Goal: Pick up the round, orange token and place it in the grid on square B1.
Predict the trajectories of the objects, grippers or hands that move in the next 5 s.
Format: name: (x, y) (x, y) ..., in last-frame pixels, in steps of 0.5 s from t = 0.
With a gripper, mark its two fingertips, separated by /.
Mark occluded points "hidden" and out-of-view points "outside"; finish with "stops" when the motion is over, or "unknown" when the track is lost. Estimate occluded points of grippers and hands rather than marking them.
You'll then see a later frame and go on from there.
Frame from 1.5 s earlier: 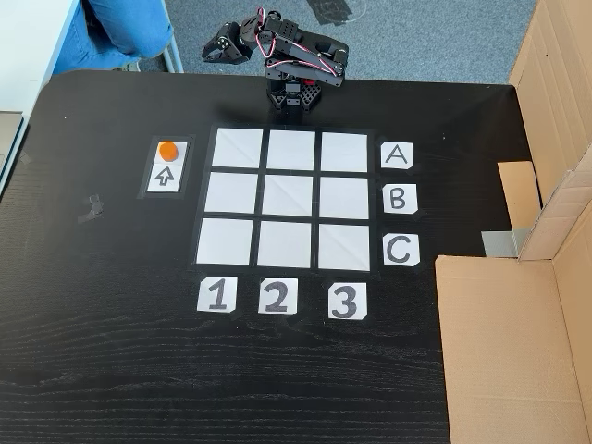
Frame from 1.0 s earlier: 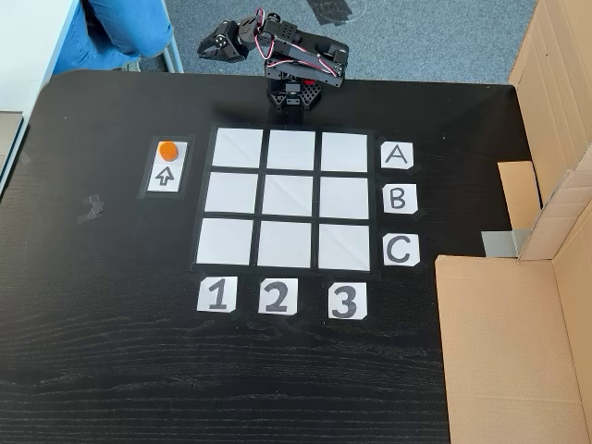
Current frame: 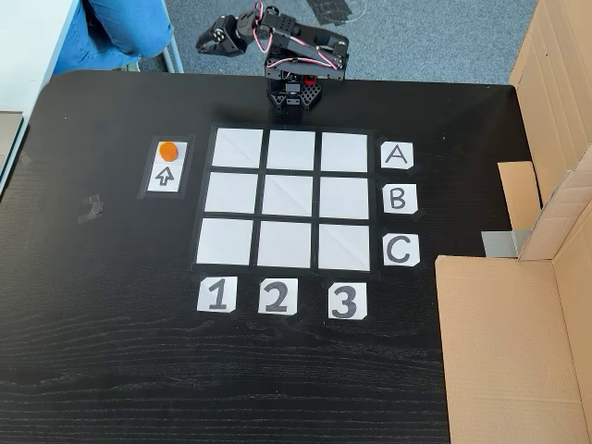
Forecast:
gripper: (196, 51)/(196, 51) (192, 47)/(192, 47) (191, 56)/(191, 39) (176, 59)/(170, 22) (165, 87)/(152, 51) (178, 110)/(158, 76) (187, 119)/(168, 84) (186, 131)/(166, 97) (185, 142)/(163, 108) (183, 147)/(161, 114) (182, 153)/(178, 146)

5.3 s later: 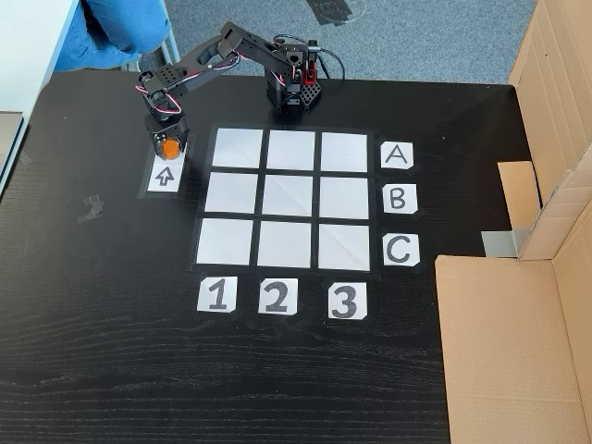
round orange token: (170, 149) (154, 125) (163, 114) (185, 126) (215, 154) (229, 176) (232, 188) stops
gripper: (182, 153)/(178, 146) (165, 131)/(160, 124) (165, 105)/(159, 97) (206, 131)/(196, 126) (236, 158)/(225, 154) (243, 175)/(233, 171) (247, 189)/(237, 185) (247, 189)/(236, 184) (236, 179)/(193, 159) (202, 135)/(164, 104) (161, 49)/(160, 34)

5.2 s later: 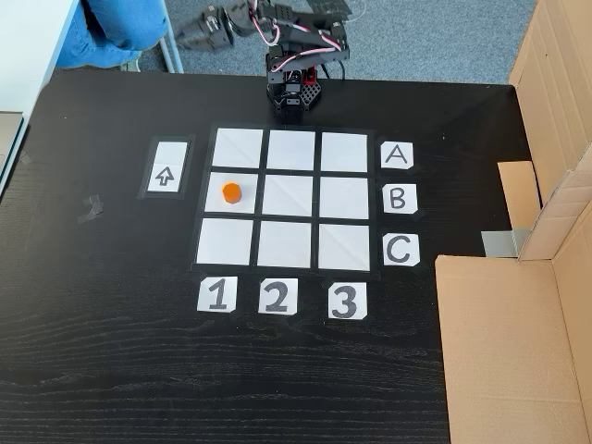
gripper: (175, 49)/(176, 47) (198, 64)/(198, 63) stops

